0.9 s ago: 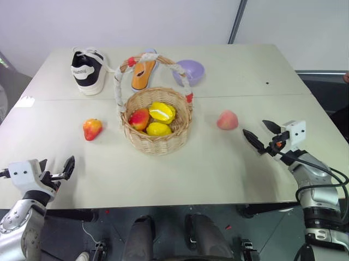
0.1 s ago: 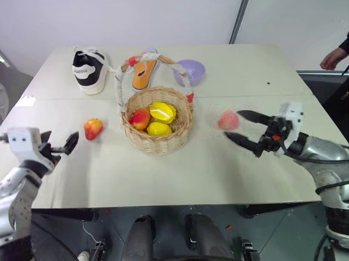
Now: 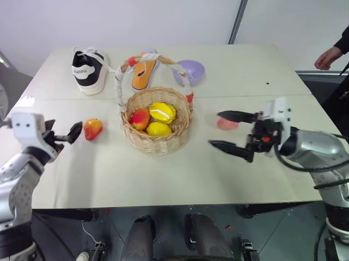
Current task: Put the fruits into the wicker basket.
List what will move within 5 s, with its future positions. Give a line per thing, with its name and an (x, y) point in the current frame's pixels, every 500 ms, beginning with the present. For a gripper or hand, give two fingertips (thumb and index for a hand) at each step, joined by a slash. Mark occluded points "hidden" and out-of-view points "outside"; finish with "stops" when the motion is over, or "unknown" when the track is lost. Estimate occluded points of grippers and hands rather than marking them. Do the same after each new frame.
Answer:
red-yellow pear: (92, 129) (91, 129) (91, 129) (130, 108) (152, 115) (153, 115) (152, 117) (154, 116) (154, 116) (151, 117) (168, 102)
pink peach: (227, 120) (227, 120) (227, 120) (227, 120) (228, 120) (229, 120) (222, 119) (155, 115) (179, 121) (177, 122) (199, 118)
wicker basket: (155, 109) (155, 109) (155, 109) (155, 109) (155, 109) (155, 109) (155, 109) (155, 109) (155, 109) (155, 109) (186, 94)
red-yellow mango: (139, 119) (139, 119) (139, 119) (139, 119) (139, 119) (139, 119) (139, 119) (139, 119) (139, 119) (139, 119) (184, 92)
yellow starfruit: (162, 112) (162, 112) (162, 112) (162, 112) (162, 112) (164, 112) (164, 112) (164, 112) (164, 112) (164, 112) (194, 105)
yellow lemon: (159, 130) (159, 130) (159, 130) (159, 130) (159, 130) (159, 130) (159, 130) (159, 130) (159, 130) (159, 130) (180, 115)
left gripper: (82, 121)/(55, 120) (89, 124)/(68, 121) (97, 126)/(81, 123) (143, 113)/(123, 101) (172, 122)/(154, 103) (175, 145)/(161, 121) (155, 141)/(140, 121) (137, 140)/(121, 122) (140, 139)/(124, 120) (149, 136)/(134, 116) (153, 136)/(138, 117)
right gripper: (208, 141)/(216, 114) (196, 145)/(204, 116) (184, 149)/(192, 117) (193, 139)/(203, 111) (213, 126)/(229, 107) (218, 122)/(233, 111) (216, 123)/(228, 109) (148, 121)/(161, 104) (170, 124)/(183, 96) (177, 97)/(192, 88) (213, 88)/(223, 85)
human hand: (317, 66)/(315, 66) (321, 72)/(318, 72) (325, 78)/(322, 78) (328, 84)/(325, 84) (325, 80)/(323, 79) (328, 75)/(326, 75) (311, 70)/(308, 70) (300, 70)/(298, 69) (304, 74)/(302, 74) (317, 86)/(314, 86) (331, 81)/(329, 81)

